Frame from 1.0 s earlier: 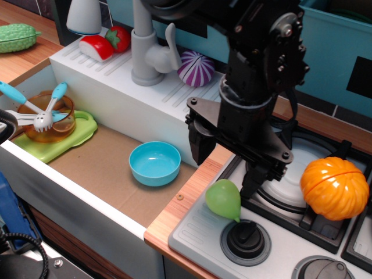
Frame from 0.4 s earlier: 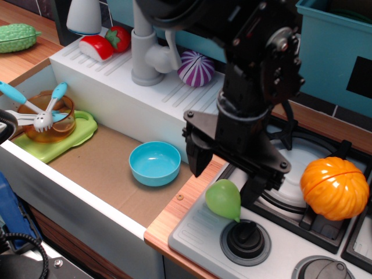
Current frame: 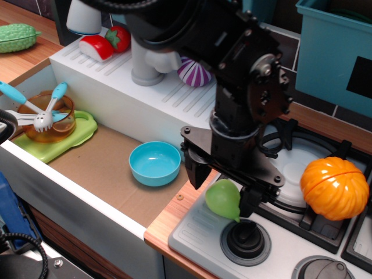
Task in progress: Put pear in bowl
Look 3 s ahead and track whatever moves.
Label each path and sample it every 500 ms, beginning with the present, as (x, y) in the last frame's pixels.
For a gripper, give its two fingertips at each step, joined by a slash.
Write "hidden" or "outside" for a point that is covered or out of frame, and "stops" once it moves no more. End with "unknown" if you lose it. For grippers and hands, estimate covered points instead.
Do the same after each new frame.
green toy pear: (223, 199) (215, 197) (202, 198) (178, 179) (158, 156) (155, 150) (160, 157)
black robot gripper: (196, 189)/(245, 216) (191, 196)/(234, 220) (180, 197)/(217, 222) (159, 176)/(191, 202) (143, 152)/(169, 176) (143, 140)/(164, 166) (143, 130)/(166, 161)

